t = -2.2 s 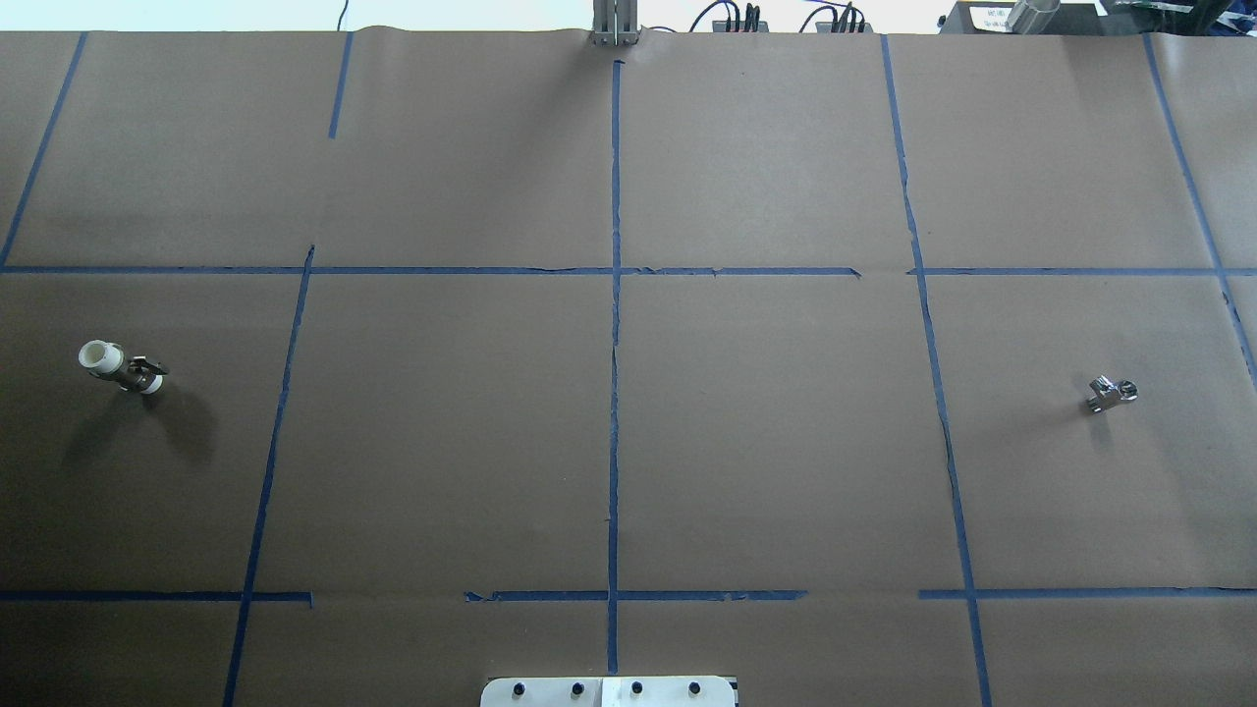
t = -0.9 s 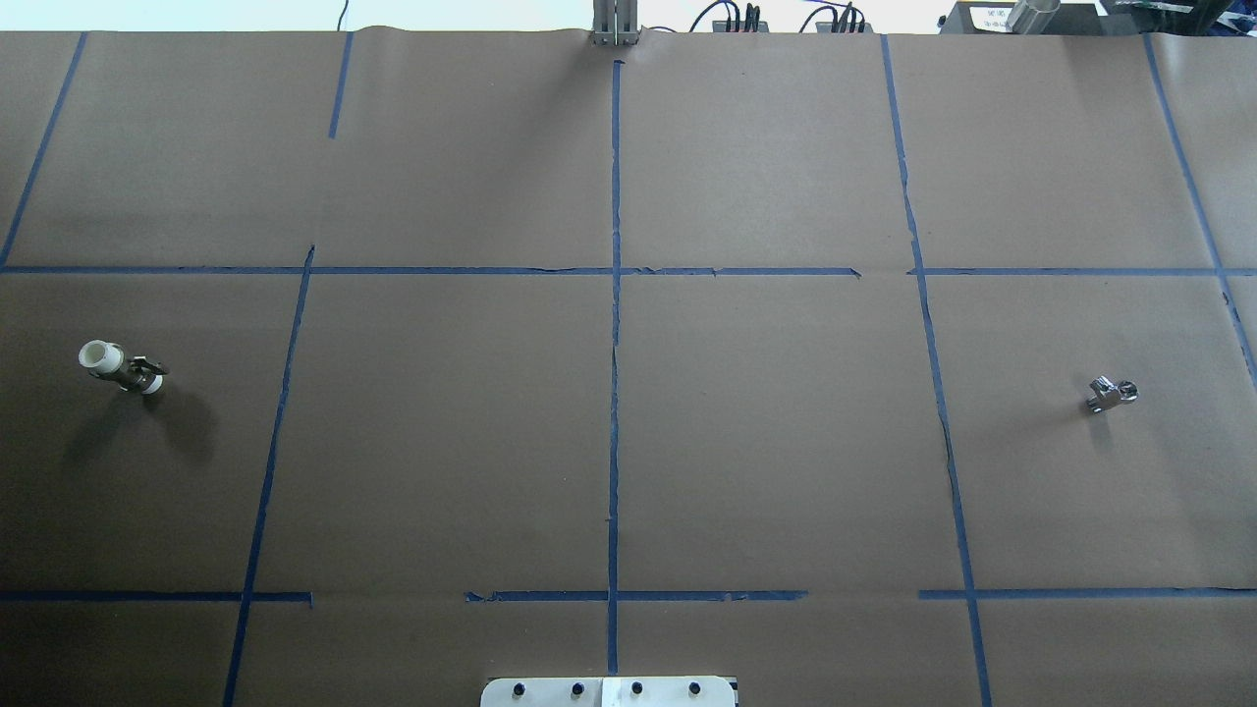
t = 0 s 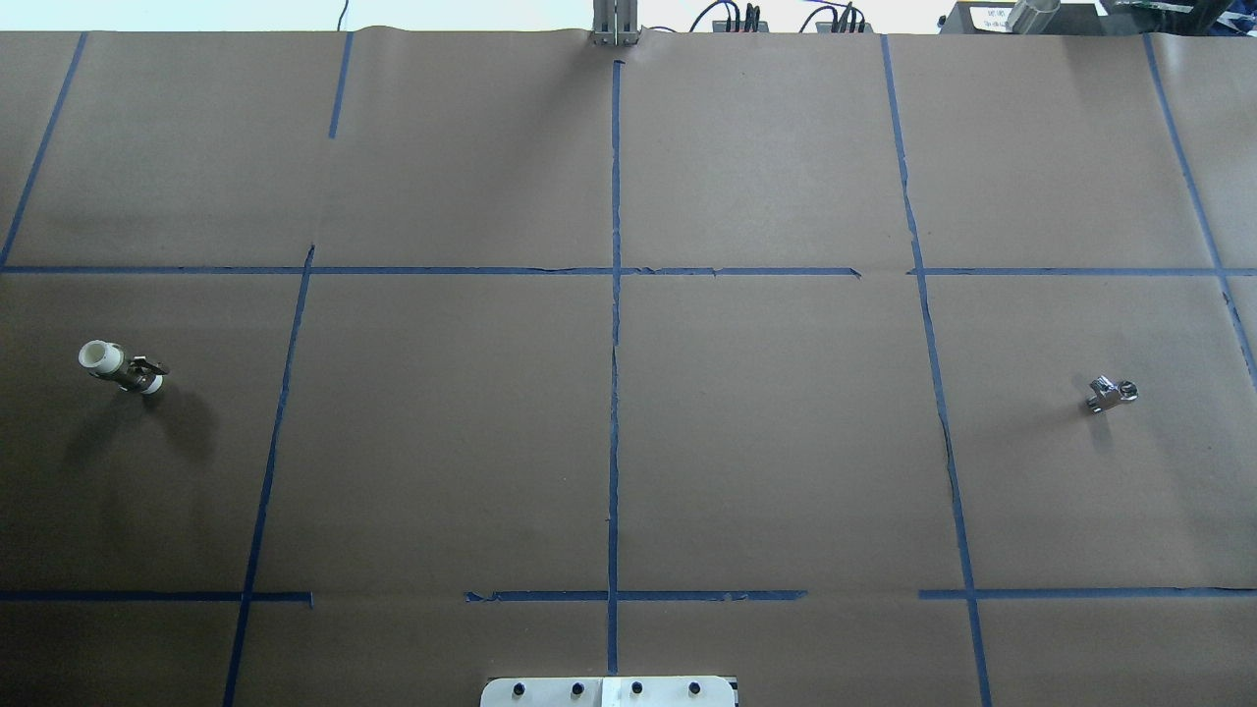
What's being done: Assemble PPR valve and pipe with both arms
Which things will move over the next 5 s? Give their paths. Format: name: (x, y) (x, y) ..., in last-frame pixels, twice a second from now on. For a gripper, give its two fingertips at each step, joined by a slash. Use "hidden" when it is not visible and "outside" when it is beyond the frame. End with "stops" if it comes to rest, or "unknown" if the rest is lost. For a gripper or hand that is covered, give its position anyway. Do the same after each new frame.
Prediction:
white PPR pipe fitting with metal body: (122, 367) (122, 367) (122, 367) (122, 367) (125, 365) (174, 352) (284, 346) (416, 352) (549, 357) (619, 359) (619, 359)
robot's left gripper: outside (10, 329)/(87, 331) (43, 345)/(119, 348) (58, 353)/(127, 356) (86, 358)/(121, 360) (123, 342)/(153, 341) (306, 358)/(336, 349) (518, 363)/(546, 349) (596, 349)/(621, 334) (606, 360)/(631, 346) (599, 359)/(629, 342)

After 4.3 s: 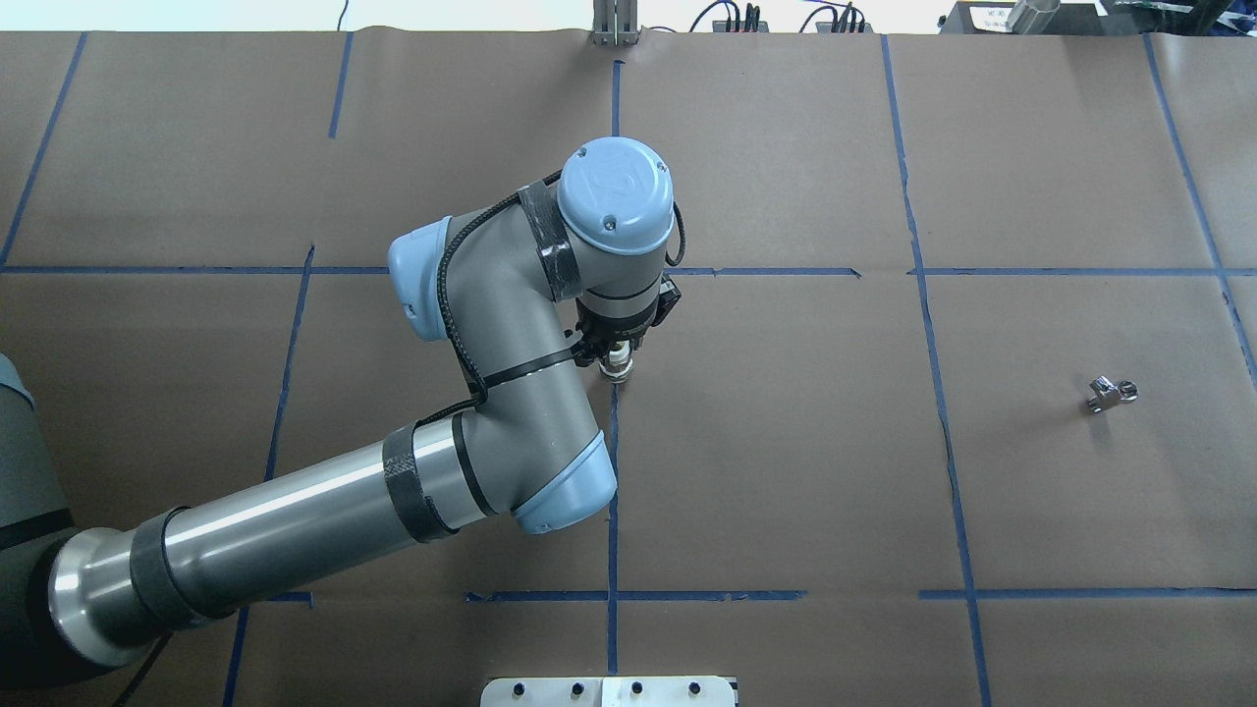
robot's left gripper: (605, 354)/(630, 340) (603, 362)/(631, 346) (583, 355)/(643, 325) (495, 359)/(574, 342) (303, 346)/(385, 359) (34, 325)/(117, 350) outside outside stops
robot's right gripper: outside outside outside outside outside outside (1234, 308)/outside (1114, 310)/(1181, 293) (1087, 389)/(1149, 365) (1080, 418)/(1137, 390) (1085, 412)/(1112, 398)

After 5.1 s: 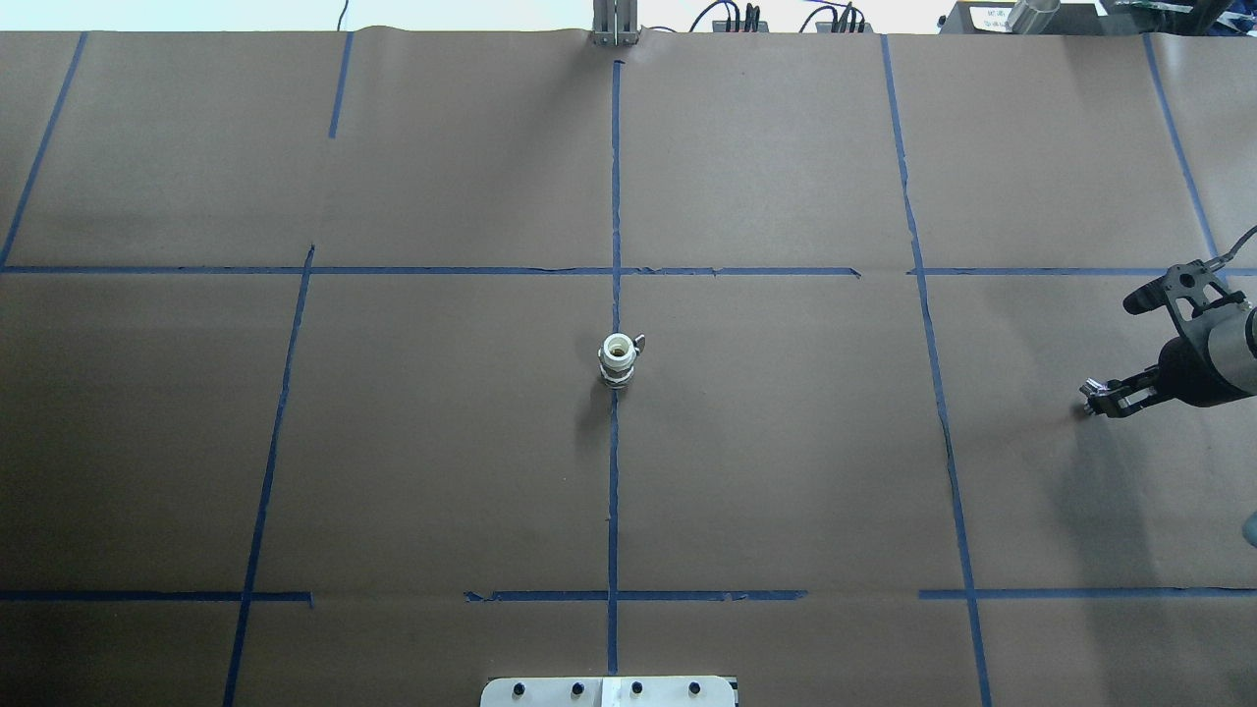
small chrome valve: (1106, 395) (1065, 357) (992, 319) (816, 309) (668, 317) (617, 324) (619, 331) (619, 335) stops
robot's right gripper: (1087, 408)/(1107, 398) (1075, 384)/(1091, 375) (983, 329)/(1001, 320) (792, 320)/(813, 314) (643, 326)/(667, 320) (585, 335)/(610, 327) (592, 339)/(615, 331) (600, 335)/(624, 328) (604, 339)/(627, 332) (603, 342)/(626, 335) (601, 354)/(624, 347)

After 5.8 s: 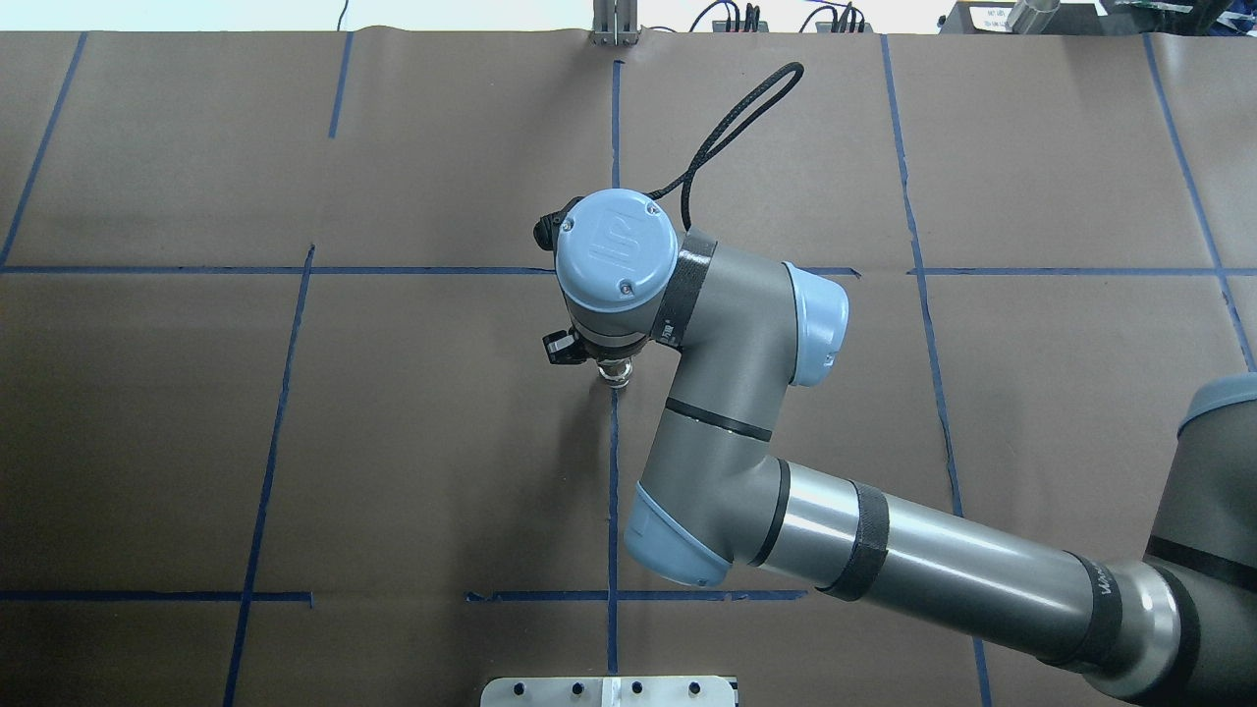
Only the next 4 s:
robot's right gripper: (598, 357)/(621, 349) (581, 363)/(645, 341) (570, 359)/(645, 333) (608, 295)/(686, 278) (776, 246)/(845, 225) (1012, 244)/(1066, 207) outside outside outside

